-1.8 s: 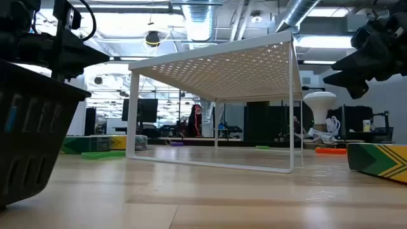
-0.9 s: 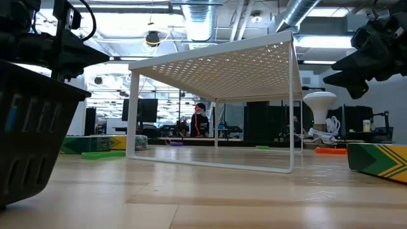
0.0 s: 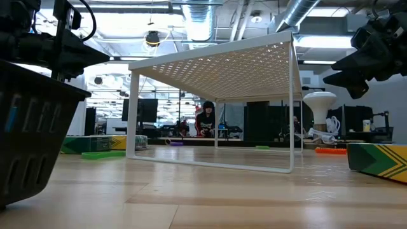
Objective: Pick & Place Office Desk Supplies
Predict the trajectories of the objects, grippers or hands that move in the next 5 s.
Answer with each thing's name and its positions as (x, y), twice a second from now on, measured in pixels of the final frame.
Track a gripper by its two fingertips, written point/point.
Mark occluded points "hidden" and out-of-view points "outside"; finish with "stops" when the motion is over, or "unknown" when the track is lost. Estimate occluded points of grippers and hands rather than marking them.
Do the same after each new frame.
robot's left gripper: (108, 59)/(108, 59) (108, 59)/(108, 59) (108, 59)/(108, 59) (109, 53)/(109, 53) (110, 53)/(110, 53) outside outside outside outside outside (120, 42)/(126, 37)
robot's right gripper: (329, 67)/(322, 80) (329, 67)/(322, 80) (329, 67)/(322, 80) (327, 69)/(321, 81) (323, 61)/(318, 74) outside/(324, 8) outside/(328, 2) outside/(326, 7) outside/(321, 15) outside/(324, 11) outside/(326, 5)

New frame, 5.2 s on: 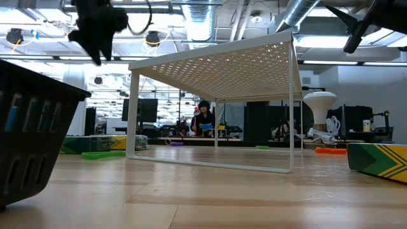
yellow and green crayon box: (119, 142) (119, 142) (119, 142) (119, 142) (119, 142) (119, 142) (120, 142) (121, 142) (117, 132) (105, 107) (59, 58)
robot's left gripper: (99, 67)/(108, 62) (115, 79)/(116, 69) (134, 101)/(126, 96) (152, 116)/(147, 111) (138, 126)/(133, 121) (141, 135)/(136, 132) (140, 139)/(137, 136) (144, 138)/(144, 138) (146, 131)/(146, 131) (138, 97)/(138, 97) (93, 55)/(93, 55)
robot's right gripper: outside/(327, 3) outside outside outside outside outside outside outside/(329, 1) outside/(329, 1) stops

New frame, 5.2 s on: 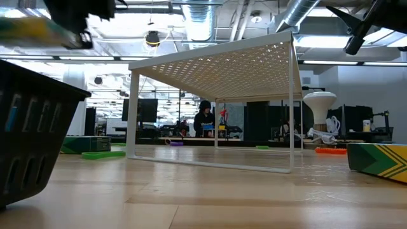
robot's left gripper: (62, 33)/(62, 33) outside outside outside outside (59, 91)/(67, 83) (90, 109)/(94, 103) (98, 117)/(97, 116) (99, 127)/(99, 127) (96, 135)/(96, 135) (104, 136)/(104, 136)

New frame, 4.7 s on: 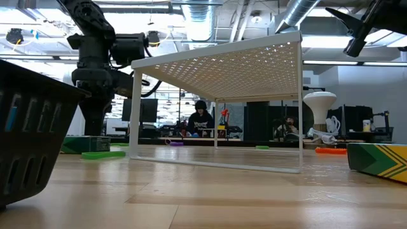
yellow and green crayon box: (83, 144) (90, 144) (103, 144) (101, 144) (101, 144) (93, 132) (103, 144) (103, 144) (103, 144) (103, 144) (103, 139)
robot's left gripper: (96, 138)/(96, 138) (109, 136)/(109, 136) (113, 135)/(113, 135) (112, 131)/(112, 131) (109, 135)/(109, 135) (105, 139)/(105, 139) (107, 138)/(107, 138) (103, 132)/(103, 132) (77, 131)/(77, 131) (78, 134)/(78, 134) (82, 141)/(82, 141)
robot's right gripper: outside/(327, 6) outside/(327, 6) outside/(327, 6) outside/(327, 6) outside/(327, 7) outside/(326, 8) outside/(326, 8) outside/(326, 9) outside/(324, 14) stops

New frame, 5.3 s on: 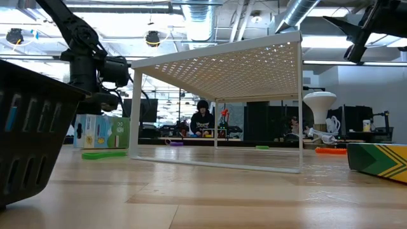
yellow and green crayon box: (102, 132) (102, 132) (102, 132) (102, 132) (102, 132) (92, 109) (81, 85) (71, 61) (25, 27) hidden hidden
robot's left gripper: (86, 142)/(86, 142) (92, 138)/(92, 138) (111, 105)/(113, 104) (107, 105)/(108, 98) (106, 124)/(110, 121) (107, 132)/(110, 130) (111, 125)/(112, 123) (83, 71)/(83, 63) outside outside outside

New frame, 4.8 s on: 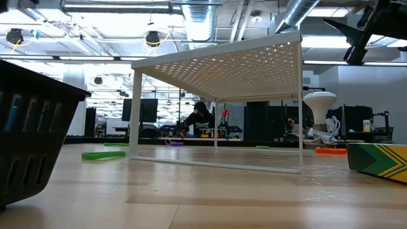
robot's left gripper: outside outside outside outside outside (49, 6)/outside outside outside outside outside outside
robot's right gripper: outside/(324, 17) outside/(323, 18) outside/(323, 18) outside/(323, 18) outside/(323, 20) outside outside outside outside outside outside

